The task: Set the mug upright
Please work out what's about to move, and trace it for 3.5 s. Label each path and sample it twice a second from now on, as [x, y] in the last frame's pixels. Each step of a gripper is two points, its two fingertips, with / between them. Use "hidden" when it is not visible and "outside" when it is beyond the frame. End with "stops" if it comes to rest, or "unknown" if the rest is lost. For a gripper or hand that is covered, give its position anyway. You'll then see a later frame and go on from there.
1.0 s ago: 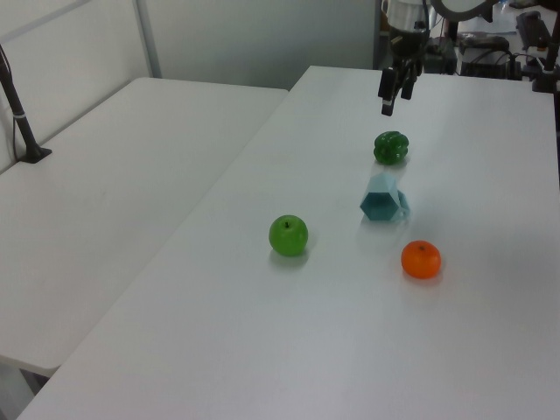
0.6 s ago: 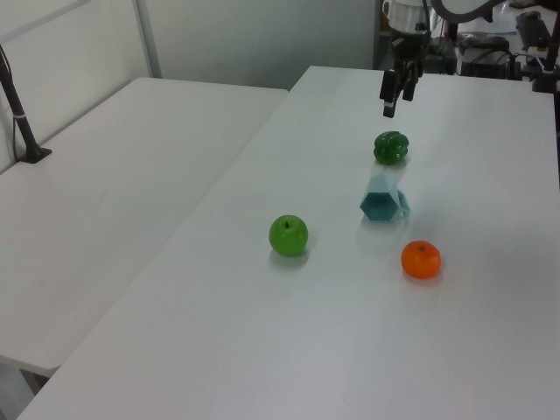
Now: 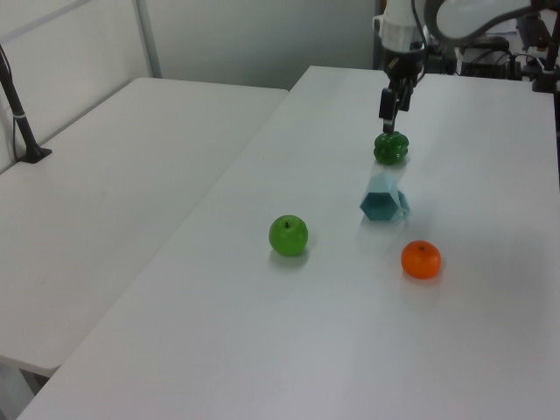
gripper: [402, 112]/[388, 133] [388, 157]/[380, 191] [381, 175]/[379, 207] [377, 176]/[377, 183] [372, 181]/[371, 182] [378, 175]/[369, 190] [383, 146]/[366, 167] [406, 102]/[387, 120]

